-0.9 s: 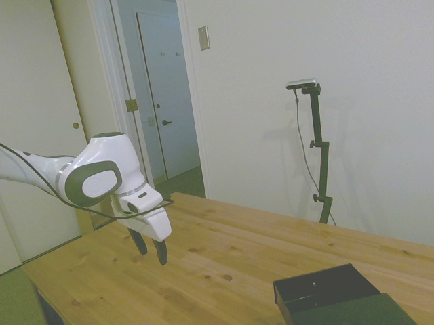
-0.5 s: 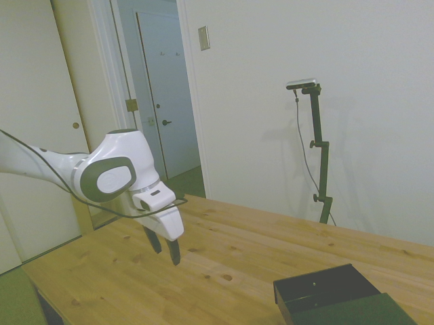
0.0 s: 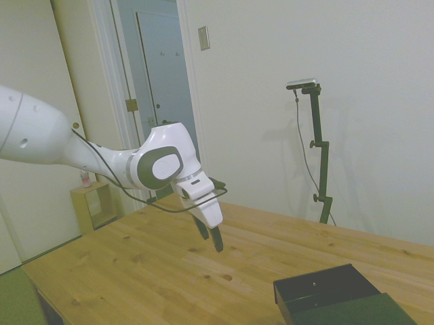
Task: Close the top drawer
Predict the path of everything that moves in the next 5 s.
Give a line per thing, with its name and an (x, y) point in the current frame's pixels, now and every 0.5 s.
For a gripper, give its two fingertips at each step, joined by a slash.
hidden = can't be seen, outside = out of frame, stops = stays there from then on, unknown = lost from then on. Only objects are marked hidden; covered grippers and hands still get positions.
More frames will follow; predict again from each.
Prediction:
gripper: (218, 248)/(206, 237) (258, 232)/(252, 217) (267, 244)/(265, 227) (262, 254)/(262, 236) (264, 262)/(265, 247) (267, 262)/(268, 255) (270, 263)/(270, 263) (277, 277)/(277, 277) (280, 279)/(280, 279) (277, 284)/(277, 284) (287, 275)/(287, 275)

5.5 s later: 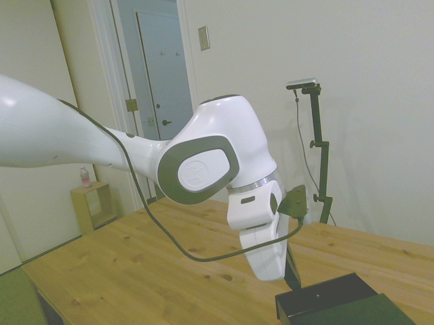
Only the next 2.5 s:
black top drawer: (328, 304) (329, 305) (333, 310) (334, 312) (340, 319) (340, 320)
gripper: (297, 287)/(297, 287) (291, 290)/(291, 290) (289, 298)/(289, 298) (289, 302)/(289, 302) (297, 312)/(297, 312) (301, 313)/(301, 313)

